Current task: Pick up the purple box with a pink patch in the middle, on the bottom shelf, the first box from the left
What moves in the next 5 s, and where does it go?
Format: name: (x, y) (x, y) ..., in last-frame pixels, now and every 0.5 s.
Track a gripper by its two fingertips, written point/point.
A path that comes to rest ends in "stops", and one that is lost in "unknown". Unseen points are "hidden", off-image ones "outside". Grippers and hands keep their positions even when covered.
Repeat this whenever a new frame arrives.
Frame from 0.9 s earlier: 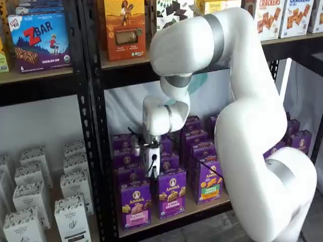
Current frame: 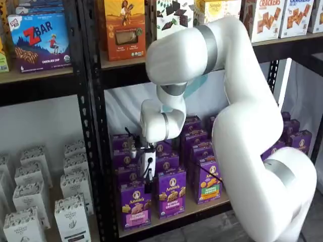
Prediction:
robot gripper: (148, 193)/(145, 179) (148, 195)/(145, 182) (148, 198)/(145, 185) (147, 201)/(144, 187) (146, 203)/(143, 189) (146, 204)/(143, 190) (145, 204)/(142, 191) (144, 203)/(142, 193) stops

